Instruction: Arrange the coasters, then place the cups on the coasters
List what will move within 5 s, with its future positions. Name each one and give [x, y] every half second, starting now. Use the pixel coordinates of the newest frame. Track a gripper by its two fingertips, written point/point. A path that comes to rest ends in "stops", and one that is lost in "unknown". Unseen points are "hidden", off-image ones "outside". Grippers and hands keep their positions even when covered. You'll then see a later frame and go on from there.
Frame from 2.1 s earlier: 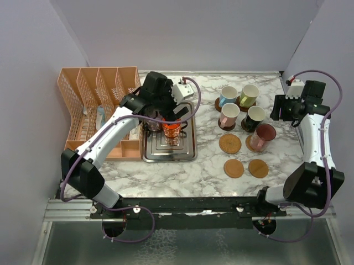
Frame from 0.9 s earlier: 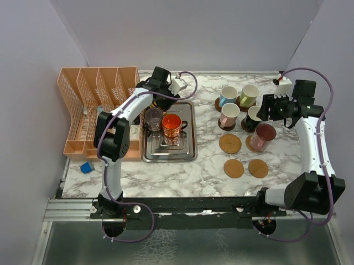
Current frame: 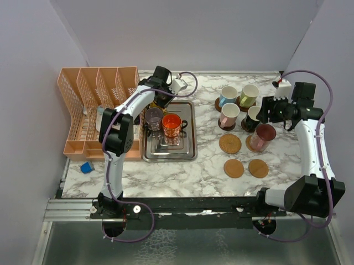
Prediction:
yellow glass cup: [159, 107] [172, 95] hidden [217, 125] hidden hidden hidden hidden hidden [263, 165] hidden
robot's left gripper: [165, 105]/[166, 106] [180, 96]/[181, 97] [211, 105]/[212, 106] [234, 138]/[235, 139] [249, 162]/[250, 163] [261, 165]/[261, 166] [267, 167]/[268, 169] [267, 171]/[268, 172] [269, 172]/[269, 173] [273, 165]/[276, 171] [266, 166]/[269, 177]
robot's right gripper: [257, 117]/[268, 115] [257, 117]/[268, 115] [260, 110]/[271, 109] [265, 113]/[277, 113] [266, 116]/[278, 117] [264, 117]/[277, 117] [269, 115]/[281, 116] [268, 116]/[281, 116] [267, 117]/[280, 117] [267, 118]/[279, 119] [268, 121]/[280, 121]

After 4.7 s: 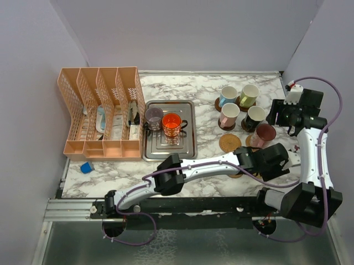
yellow glass cup: [263, 165] hidden [263, 165] [264, 165] [266, 165] [267, 165] [269, 165] [271, 166] [268, 164] stops
robot's left gripper: [270, 167]/[273, 176] [260, 165]/[262, 176] [244, 161]/[244, 170] [249, 166]/[250, 173] [249, 159]/[250, 167] [252, 161]/[252, 170] [254, 164]/[254, 170] [255, 166]/[255, 169] [251, 165]/[252, 168] stops
robot's right gripper: [267, 118]/[280, 119] [271, 125]/[283, 124] [273, 137]/[285, 135] [272, 139]/[284, 137] [272, 139]/[283, 137] [272, 139]/[283, 137] [271, 140]/[282, 138] stops

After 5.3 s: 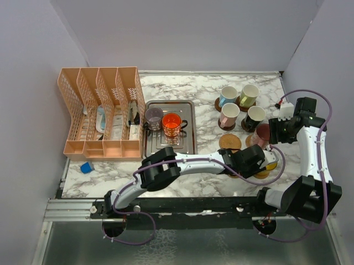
orange glass cup: [173, 125] [173, 125] [173, 125] [173, 125] [173, 125] [173, 125] [173, 125] [173, 125] [178, 130] [198, 132] [224, 132]
robot's left gripper: [249, 167]/[252, 173] [251, 173]/[254, 180] [251, 172]/[254, 181] [239, 155]/[239, 167] [191, 110]/[196, 120] [171, 99]/[179, 109] [181, 120]/[186, 128] [177, 125]/[180, 129] [181, 135]/[181, 136] [196, 132]/[195, 133] [218, 141]/[218, 142]
robot's right gripper: [270, 142]/[281, 141] [270, 143]/[281, 142] [268, 142]/[279, 141] [266, 121]/[277, 120] [271, 105]/[283, 103] [265, 99]/[278, 95] [262, 102]/[274, 98] [261, 105]/[273, 101] [261, 106]/[272, 102] [258, 109]/[269, 106] [256, 114]/[268, 110]

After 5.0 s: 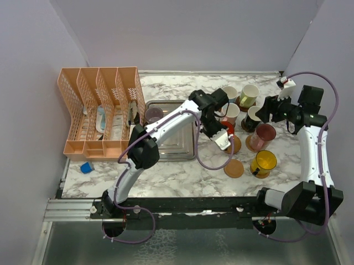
orange glass cup: [224, 132] [228, 136] [231, 140] [231, 142] stops
robot's left gripper: [217, 140]/[216, 141] [221, 147]/[220, 148] [225, 148]/[223, 148] [230, 143]/[223, 147] [226, 135]/[212, 147] [190, 115]/[184, 132] [183, 107]/[179, 125] [181, 109]/[178, 127] [180, 110]/[177, 128] [179, 112]/[176, 130] [178, 113]/[175, 131]
robot's right gripper: [256, 113]/[268, 110] [256, 115]/[267, 112] [256, 117]/[267, 114] [256, 117]/[267, 114] [245, 124]/[253, 117] [234, 130]/[240, 121] [231, 134]/[234, 126] [229, 134]/[231, 131] [231, 134]/[232, 131] [232, 135]/[232, 134] [237, 135]/[237, 134]

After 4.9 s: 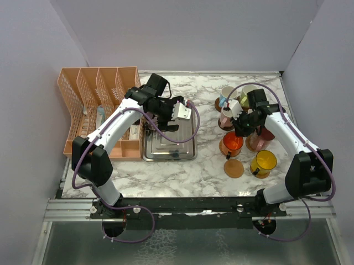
purple glass cup: [154, 119] [154, 119] [154, 119] [154, 119] [154, 119] [154, 119] [154, 119] [154, 119] [157, 122] [177, 130] [212, 149]
robot's left gripper: [178, 113]/[175, 131] [178, 113]/[175, 131] [178, 113]/[175, 131] [177, 113]/[175, 131] [177, 113]/[174, 131] [174, 113]/[172, 130] [158, 107]/[162, 121] [157, 116]/[160, 125] [158, 124]/[159, 125] [181, 134]/[181, 135] [217, 156]/[217, 157]
robot's right gripper: [236, 135]/[237, 134] [240, 135]/[241, 134] [240, 134]/[241, 134] [240, 133]/[241, 133] [240, 133]/[241, 133] [240, 134]/[242, 132] [237, 123]/[243, 119] [238, 122]/[244, 118] [238, 120]/[244, 117] [239, 119]/[246, 115] [252, 106]/[260, 104]

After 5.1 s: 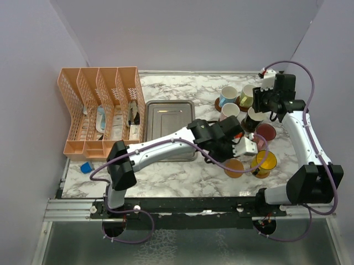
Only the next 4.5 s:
purple glass cup: [217, 153] [233, 162] [236, 164] stops
robot's left gripper: [222, 159]/[222, 160] [237, 168]/[238, 169] [240, 172]/[240, 173] [240, 172]/[241, 175] [242, 163]/[245, 177] [221, 122]/[227, 142] [148, 78]/[167, 91] [93, 78]/[118, 80] [95, 87]/[120, 91] [94, 86]/[118, 90]
robot's right gripper: [253, 106]/[261, 104] [258, 105]/[266, 104] [256, 105]/[264, 104] [255, 105]/[263, 104] [254, 106]/[262, 104] [252, 93]/[270, 88] [248, 95]/[266, 89] [252, 93]/[274, 85] [250, 100]/[272, 91] [258, 94]/[282, 87]

